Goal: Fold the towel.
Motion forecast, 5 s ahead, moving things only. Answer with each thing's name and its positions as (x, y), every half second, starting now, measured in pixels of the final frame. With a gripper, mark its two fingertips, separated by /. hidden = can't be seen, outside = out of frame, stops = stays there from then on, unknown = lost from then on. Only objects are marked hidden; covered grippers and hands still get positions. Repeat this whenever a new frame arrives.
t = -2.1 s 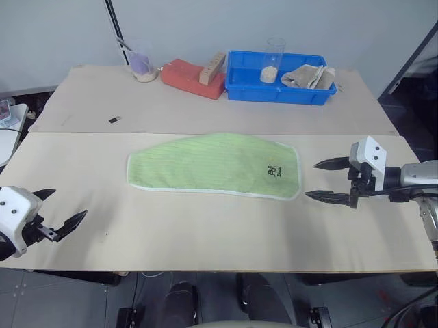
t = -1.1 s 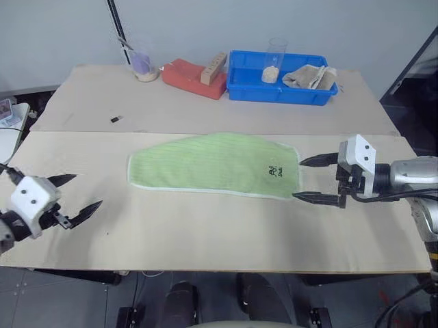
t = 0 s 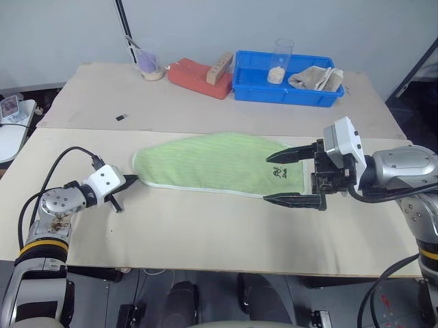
green towel: (219, 166) (219, 166) (219, 166) (219, 166) (219, 166) (219, 166) (219, 166) (219, 166) (219, 142) (219, 112) (218, 159)
left gripper: (138, 176)/(138, 178) (138, 177)/(139, 179) (133, 169)/(133, 172) (134, 166)/(140, 187) (141, 166)/(146, 187) (146, 169)/(146, 180) (142, 174)/(144, 178) (140, 178)/(142, 182) (125, 145)/(127, 149) (108, 103)/(108, 106) (120, 167)/(121, 169)
right gripper: (266, 160)/(263, 198) (269, 159)/(265, 196) (281, 183)/(279, 214) (260, 173)/(259, 208) (251, 165)/(249, 204) (250, 162)/(248, 201) (283, 176)/(279, 206) (291, 190)/(289, 202) (310, 153)/(308, 159) (333, 106)/(333, 109) (320, 163)/(319, 166)

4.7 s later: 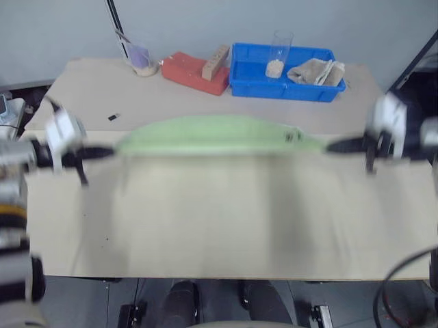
green towel: (219, 135) (217, 174) (216, 196) (216, 194) (217, 192) (217, 191) (217, 191) (221, 190) (227, 189) (208, 191) (205, 191)
left gripper: (115, 150)/(115, 152) (124, 178)/(125, 181) (132, 186)/(134, 190) (128, 171)/(135, 186) (124, 157)/(135, 181) (167, 167)/(172, 200) (208, 178)/(209, 216) (208, 178)/(209, 215) (200, 176)/(203, 213) (177, 183)/(185, 219) (151, 185)/(172, 209)
right gripper: (326, 146)/(326, 149) (315, 174)/(314, 177) (307, 186)/(304, 189) (321, 187)/(311, 194) (335, 188)/(317, 199) (319, 200)/(310, 208) (299, 198)/(303, 204) (310, 191)/(313, 196) (312, 182)/(314, 185) (249, 190)/(250, 193) (230, 184)/(218, 201)

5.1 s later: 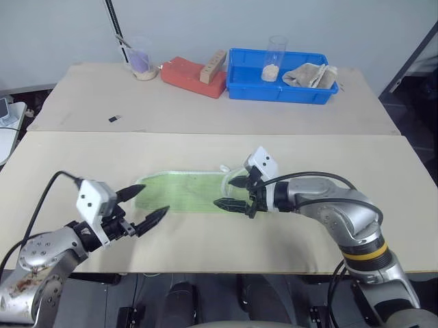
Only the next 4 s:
green towel: (205, 191) (205, 191) (205, 191) (221, 190) (242, 187) (242, 189) (243, 189) (246, 190) (252, 189)
left gripper: (146, 185)/(170, 206) (138, 203)/(147, 204) (145, 199)/(150, 196) (168, 178)/(170, 179) (247, 178)/(250, 183) (260, 177)/(268, 195) (226, 158)/(234, 192) (204, 160)/(211, 198) (184, 159)/(191, 198)
right gripper: (228, 182)/(214, 202) (218, 168)/(212, 197) (223, 165)/(222, 197) (253, 165)/(252, 197) (303, 177)/(297, 207) (306, 179)/(296, 209) (292, 161)/(277, 179) (275, 170)/(271, 181) (266, 176)/(269, 180)

